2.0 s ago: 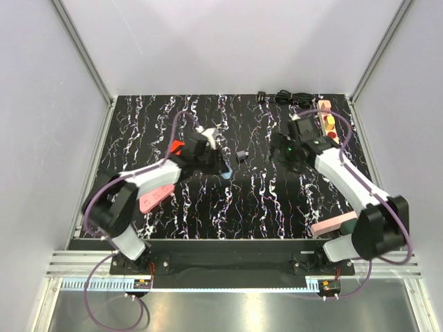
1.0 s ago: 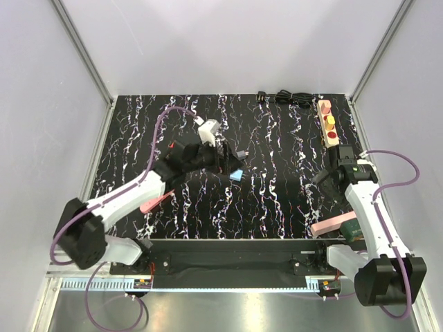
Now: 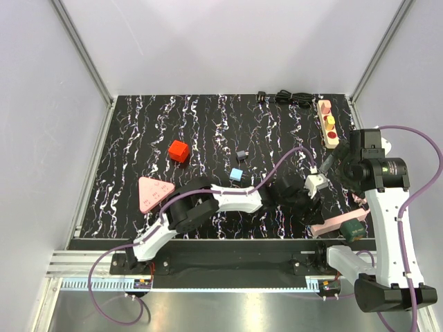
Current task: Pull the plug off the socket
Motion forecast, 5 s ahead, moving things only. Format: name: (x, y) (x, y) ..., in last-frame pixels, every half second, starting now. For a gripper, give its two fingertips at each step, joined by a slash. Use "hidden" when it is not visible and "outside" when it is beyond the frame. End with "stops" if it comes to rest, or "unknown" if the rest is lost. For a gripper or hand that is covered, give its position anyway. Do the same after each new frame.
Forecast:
long pink power strip: (338, 222) (338, 222) (340, 221) (317, 209) (302, 195) stops
dark green cube plug: (352, 230) (352, 230) (354, 229) (329, 214) (315, 198) (315, 198) (315, 198) (314, 197) (314, 197) (315, 196) (318, 195)
robot's left gripper: (315, 208)/(324, 222) (317, 224)/(326, 237) (317, 225)/(321, 230) (292, 208)/(295, 211) (281, 199)/(284, 201) (280, 200)/(284, 201) (280, 200)/(284, 202) (280, 201)/(284, 202) (283, 200)/(292, 205) (293, 197)/(297, 199) (298, 200)/(301, 200)
robot's right gripper: (325, 171)/(349, 188) (322, 170)/(346, 187) (319, 174)/(342, 191) (308, 176)/(329, 191) (307, 187)/(327, 203) (312, 184)/(326, 204) (307, 188)/(320, 207) (306, 190)/(316, 207) (307, 190)/(315, 205) (306, 189)/(314, 204) (310, 189)/(317, 203)

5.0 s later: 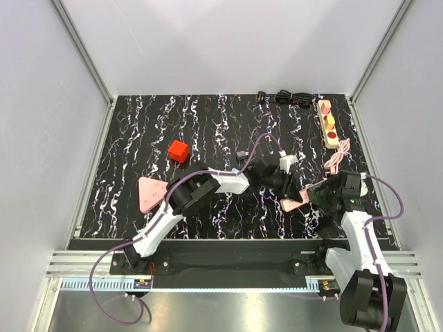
long pink power strip: (305, 196) (311, 199) (314, 198) (315, 196) (310, 188) (309, 187) (309, 187) (309, 188) (307, 189) (308, 192) (310, 195)
dark green cube plug: (318, 195) (325, 197) (328, 196) (331, 194) (321, 185) (321, 185) (321, 185) (321, 185) (319, 185) (319, 189) (323, 191)
robot's left gripper: (298, 199)/(301, 200) (303, 203)/(307, 202) (306, 202)/(310, 202) (309, 200)/(313, 200) (299, 194)/(304, 193) (299, 193)/(304, 192) (299, 193)/(304, 192) (299, 193)/(304, 192) (298, 193)/(302, 193) (296, 194)/(300, 194) (301, 195)/(304, 194)
robot's right gripper: (310, 189)/(318, 203) (315, 191)/(323, 205) (318, 189)/(327, 203) (321, 188)/(329, 202) (320, 178)/(320, 178) (310, 181)/(324, 200) (313, 177)/(327, 195) (312, 177)/(324, 194) (312, 178)/(321, 191) (311, 183)/(320, 195) (315, 183)/(324, 196)

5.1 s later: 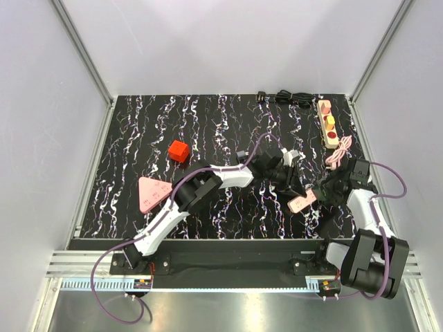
long pink power strip: (311, 196) (311, 197) (306, 198) (307, 198) (311, 197) (310, 195) (311, 195) (319, 203) stops
dark green cube plug: (323, 192) (323, 193) (318, 193) (321, 191) (327, 187) (332, 178) (338, 178) (329, 176) (292, 169) (251, 161) (221, 155)
robot's left gripper: (301, 196)/(304, 195) (305, 198)/(308, 197) (303, 198)/(307, 198) (305, 199)/(308, 199) (311, 198)/(315, 197) (305, 193)/(309, 192) (308, 197)/(312, 197) (303, 211)/(315, 214) (264, 185)/(281, 189) (197, 187)/(214, 188) (173, 202)/(190, 199)
robot's right gripper: (316, 184)/(325, 196) (320, 186)/(329, 198) (311, 185)/(319, 197) (314, 187)/(322, 200) (322, 185)/(330, 198) (322, 171)/(330, 184) (333, 170)/(343, 183) (332, 171)/(343, 184) (306, 166)/(317, 177) (234, 156)/(247, 160) (212, 156)/(225, 158)

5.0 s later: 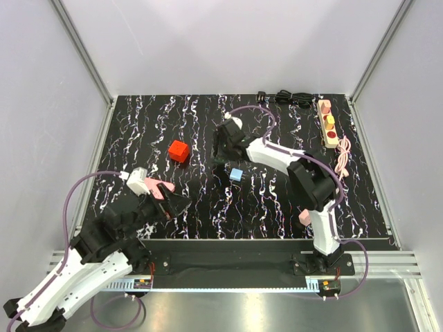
dark green cube plug: (221, 155) (221, 165) (221, 173) stops
robot's left gripper: (173, 202)/(190, 199) (170, 211)/(185, 205) (179, 217)/(194, 209) (196, 199)/(213, 193) (236, 141)/(255, 139) (251, 106)/(267, 106) (255, 114)/(268, 115) (254, 114)/(267, 117) (253, 114)/(266, 118) (254, 118)/(266, 123) (253, 118)/(265, 122)
robot's right gripper: (212, 156)/(225, 158) (213, 161)/(226, 161) (212, 157)/(234, 157) (308, 114)/(327, 128) (329, 117)/(343, 132) (329, 134)/(334, 151) (350, 139)/(353, 158) (324, 130)/(336, 145) (322, 137)/(338, 148) (322, 136)/(335, 142) (304, 147)/(312, 150)

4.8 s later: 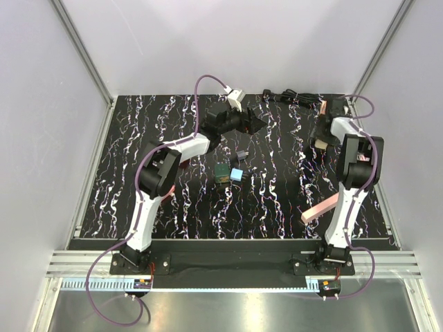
beige power strip with red sockets: (324, 125) (314, 131) (315, 131) (316, 131) (316, 131) (316, 131) (316, 131) (314, 134) (304, 146) (299, 151) (298, 150)
yellow plug: hidden hidden (316, 127) (316, 127) (316, 127) (316, 127) (316, 127) (315, 130) (305, 141) (298, 147) hidden
small pink plug: (325, 107) hidden (322, 115) (322, 115) (322, 115) (322, 115) hidden hidden hidden (304, 132) (305, 132)
robot's left gripper: (253, 118)/(265, 123) (253, 119)/(265, 123) (284, 127)/(300, 135) (285, 146)/(301, 151) (262, 154)/(279, 161) (251, 166)/(267, 173) (253, 168)/(267, 174) (255, 172)/(268, 178) (258, 168)/(274, 176) (269, 162)/(286, 174) (280, 158)/(296, 169)
robot's right gripper: (314, 140)/(326, 145) (296, 150)/(313, 157) (342, 119)/(354, 135) (331, 126)/(342, 142) (315, 110)/(330, 121) (311, 112)/(327, 120) (311, 122)/(324, 127) (313, 124)/(322, 128) (303, 138)/(311, 142) (290, 142)/(307, 151) (320, 130)/(334, 144)

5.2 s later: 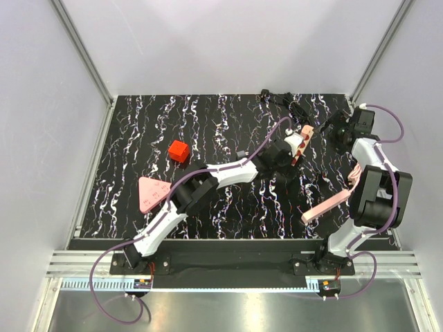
yellow plug: hidden (297, 145) (293, 145) (288, 144) (289, 145) (291, 146) (290, 146) (290, 146) (291, 145) (291, 144) (287, 146)
small pink plug: (306, 132) (306, 131) (302, 130) (298, 129) (299, 130) (300, 131) (300, 131) (300, 131) (300, 131) (301, 131) (297, 132)
robot's left gripper: (281, 160)/(297, 170) (284, 163)/(294, 167) (280, 162)/(288, 163) (280, 162)/(289, 163) (282, 164)/(290, 165) (280, 162)/(292, 164) (282, 132)/(293, 133) (284, 145)/(293, 145) (286, 149)/(294, 148) (288, 147)/(292, 147) (284, 146)/(289, 146)
robot's right gripper: (315, 130)/(328, 144) (316, 133)/(327, 148) (315, 134)/(320, 149) (301, 136)/(306, 149) (293, 142)/(297, 151) stops

